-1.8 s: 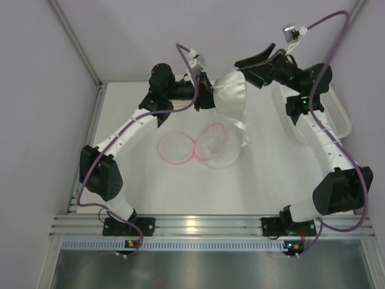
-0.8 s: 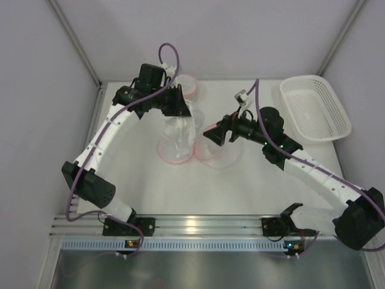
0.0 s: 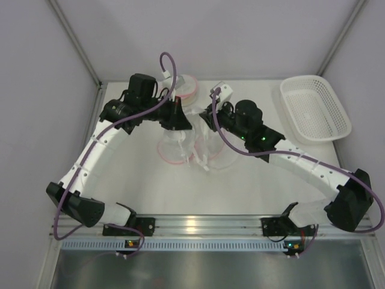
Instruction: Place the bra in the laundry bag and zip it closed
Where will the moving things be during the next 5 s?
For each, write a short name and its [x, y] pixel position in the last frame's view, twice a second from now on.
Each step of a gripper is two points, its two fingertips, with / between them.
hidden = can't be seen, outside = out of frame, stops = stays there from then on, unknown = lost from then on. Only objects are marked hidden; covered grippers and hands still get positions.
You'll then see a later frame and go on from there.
white satin bra: [191, 133] [191, 134] [190, 136] [191, 132] [193, 127] [194, 123] [197, 123] [199, 122] [204, 121] [204, 117] [203, 113]
robot's left gripper: [192, 127]/[192, 127] [197, 131]/[198, 131] [199, 130]/[199, 130] [196, 130]/[196, 130] [175, 104]/[190, 119] [156, 112]/[175, 123] [172, 130]/[186, 139] [182, 117]/[194, 132] [199, 122]/[205, 134] [201, 123]/[209, 136] [205, 131]/[205, 131]
robot's right gripper: [200, 112]/[202, 111] [191, 119]/[202, 108] [193, 125]/[203, 114] [193, 118]/[193, 118] [193, 116]/[193, 116] [200, 100]/[200, 100] [203, 100]/[203, 100] [203, 100]/[203, 100] [204, 99]/[204, 99] [208, 94]/[208, 94] [210, 95]/[210, 95]

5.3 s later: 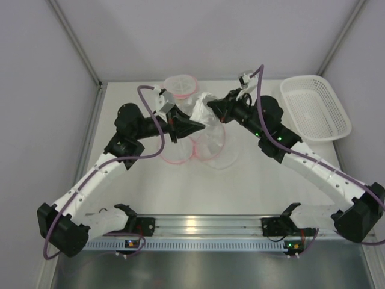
white satin bra: [203, 117] [203, 119] [199, 123] [196, 124] [193, 126] [192, 129] [189, 121] [186, 113] [183, 106] [180, 100] [181, 95]
robot's left gripper: [205, 125]/[205, 125] [205, 123]/[205, 123] [190, 105]/[199, 121] [181, 101]/[195, 123] [175, 100]/[190, 123] [179, 105]/[191, 129] [192, 112]/[196, 134] [196, 115]/[196, 115] [180, 99]/[180, 100] [171, 100]/[172, 100] [170, 93]/[170, 93]
robot's right gripper: [209, 103]/[209, 103] [206, 112]/[206, 112] [201, 116]/[201, 116] [198, 122]/[198, 122] [195, 126]/[195, 126] [193, 132]/[193, 132] [193, 136]/[193, 136] [194, 123]/[202, 108] [233, 107]/[253, 107] [218, 134]/[229, 133] [222, 133]/[222, 133]

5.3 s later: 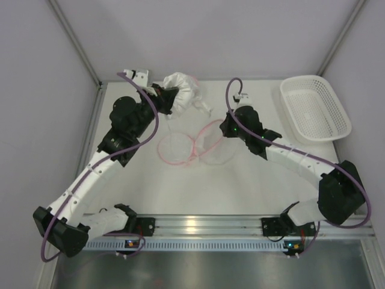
white satin bra: [182, 93] [191, 94] [196, 109] [198, 128] [201, 145] [209, 151] [213, 149] [213, 149] [213, 149] [201, 139] [202, 141]
pink-trimmed mesh laundry bag: [198, 144] [199, 146] [199, 146] [200, 147] [201, 146] [201, 150] [200, 150] [200, 151] [201, 151] [193, 130] [194, 132]
robot's left gripper: [177, 88]/[177, 88] [186, 86]/[186, 86] [193, 103]/[193, 103] [195, 122]/[196, 122] [207, 140]/[207, 141] [219, 141]/[221, 143] [194, 131]/[209, 142] [157, 163]/[176, 159] [173, 158]/[174, 157] [164, 105]/[164, 105] [163, 127]/[163, 127]
robot's right gripper: [221, 126]/[221, 126] [221, 128]/[221, 128] [222, 127]/[222, 127] [223, 128]/[223, 128] [220, 127]/[220, 127] [216, 132]/[216, 132] [223, 136]/[223, 136] [222, 136]/[222, 136] [222, 137]/[222, 137] [223, 138]/[223, 138] [224, 140]/[224, 140]

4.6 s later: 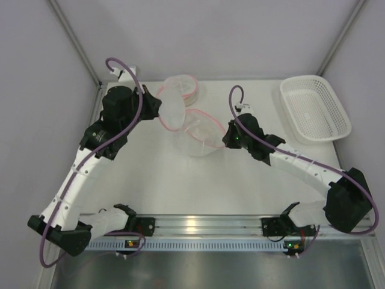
white satin bra: [197, 136] [204, 143] [208, 145] [207, 142] [206, 141] [205, 141] [204, 139] [201, 140] [202, 140] [199, 140] [194, 139]
pink-trimmed mesh laundry bag: [190, 125] [196, 134] [198, 138] [197, 136] [195, 135] [194, 134] [193, 133] [191, 135] [191, 136] [188, 135] [185, 135]
robot's left gripper: [161, 102]/[161, 102] [164, 128]/[164, 128] [169, 119]/[169, 119] [164, 121]/[164, 121] [161, 120]/[161, 120] [161, 120]/[161, 120] [159, 119]/[159, 119] [157, 119]/[157, 119] [157, 120]/[157, 120] [155, 118]/[155, 118] [155, 118]/[155, 118]
robot's right gripper: [224, 139]/[224, 139] [225, 142]/[225, 142] [217, 135]/[230, 133] [190, 181]/[202, 177] [173, 170]/[182, 166] [181, 169]/[190, 165] [187, 163]/[187, 163] [194, 154]/[194, 154] [202, 108]/[202, 108] [198, 134]/[198, 134] [195, 137]/[195, 137]

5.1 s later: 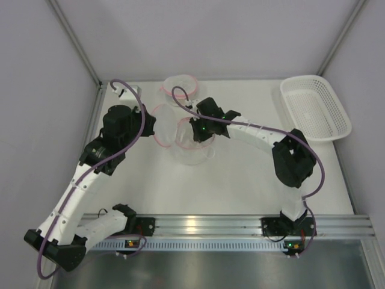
white satin bra: [193, 138] [194, 138] [192, 138] [192, 138] [191, 138] [198, 126] [196, 145] [198, 147] [200, 142] [209, 151] [217, 154]
pink-trimmed mesh laundry bag: [185, 135] [184, 135] [181, 135] [181, 135] [180, 135] [182, 122] [189, 141] [196, 145] [200, 140] [210, 150] [218, 155]
robot's left gripper: [154, 118]/[154, 118] [151, 118]/[151, 118] [150, 119]/[150, 119] [150, 119]/[150, 119] [150, 120]/[150, 120] [145, 109]/[145, 109] [158, 117]/[158, 117] [174, 120]/[174, 120] [179, 112]/[179, 112] [202, 131]/[202, 131] [209, 134]/[209, 134]
robot's right gripper: [194, 139]/[194, 139] [187, 129]/[200, 121] [207, 137]/[224, 130] [214, 140]/[228, 139] [213, 137]/[214, 137] [215, 116]/[215, 116] [210, 138]/[210, 138] [208, 141]/[215, 142] [215, 136]/[215, 136] [221, 144]/[221, 144] [233, 143]/[233, 143]

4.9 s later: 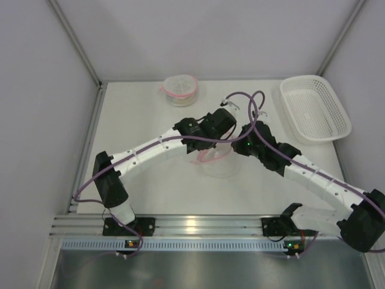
white satin bra: [217, 154] [221, 151] [223, 152] [224, 152] [224, 152] [224, 152] hidden [232, 158] stops
pink-trimmed mesh laundry bag: [218, 155] [221, 151] [223, 152] [224, 152] [224, 152] [224, 152] [230, 157] stops
robot's left gripper: [209, 134]/[209, 134] [205, 116]/[205, 116] [205, 116]/[205, 116] [205, 115]/[205, 115] [205, 115]/[205, 115] [207, 116]/[207, 116] [219, 130]/[234, 141] [168, 128]/[187, 127] [188, 149]/[202, 145] [196, 156]/[208, 150] [209, 149]/[221, 145]
robot's right gripper: [233, 143]/[233, 143] [233, 141]/[235, 141] [239, 144]/[244, 145] [241, 147]/[248, 149] [243, 146]/[248, 147] [245, 147]/[245, 147] [247, 147]/[247, 147] [249, 149]/[249, 149] [247, 155]/[247, 155] stops

